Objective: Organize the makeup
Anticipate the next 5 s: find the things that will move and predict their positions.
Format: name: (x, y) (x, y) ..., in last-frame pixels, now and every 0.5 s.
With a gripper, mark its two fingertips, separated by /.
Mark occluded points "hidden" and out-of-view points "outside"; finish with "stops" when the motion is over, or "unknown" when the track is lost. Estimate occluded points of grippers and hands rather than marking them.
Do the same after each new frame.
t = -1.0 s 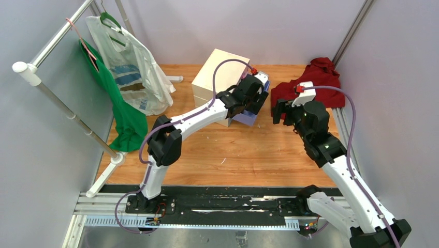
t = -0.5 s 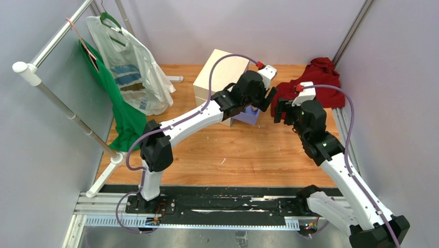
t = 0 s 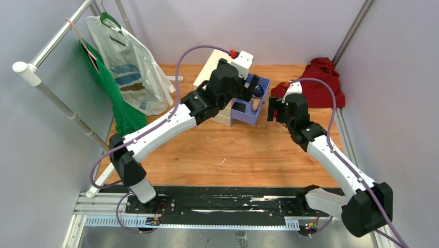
wide purple drawer: (250, 99) (250, 99) (250, 99) (250, 99) (249, 98) (249, 98) (247, 98) (244, 98) (240, 97) (237, 97) (234, 97)
robot's left gripper: (230, 74)/(251, 84) (202, 64)/(223, 70) (183, 58)/(204, 60) (186, 63)/(205, 63) (183, 65)/(203, 64) (177, 64)/(196, 63) (183, 65)/(201, 64) (186, 64)/(204, 63) (188, 64)/(206, 63) (186, 65)/(204, 63) (183, 64)/(205, 63)
robot's right gripper: (270, 109)/(290, 108) (273, 107)/(291, 109) (272, 104)/(289, 105) (268, 103)/(285, 104) (267, 104)/(283, 105) (266, 103)/(282, 104) (262, 102)/(277, 103) (252, 97)/(267, 97) (240, 95)/(255, 94) (242, 96)/(258, 95) (246, 100)/(263, 98)

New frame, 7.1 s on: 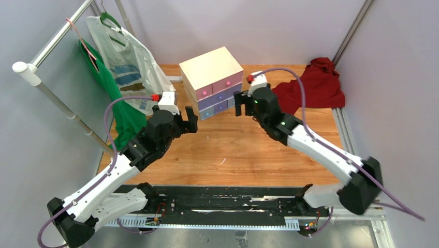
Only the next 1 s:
robot's left gripper: (176, 115)/(197, 116) (181, 113)/(202, 114) (185, 107)/(206, 107)
robot's right gripper: (236, 102)/(255, 97) (271, 104)/(294, 103) (272, 105)/(295, 103)

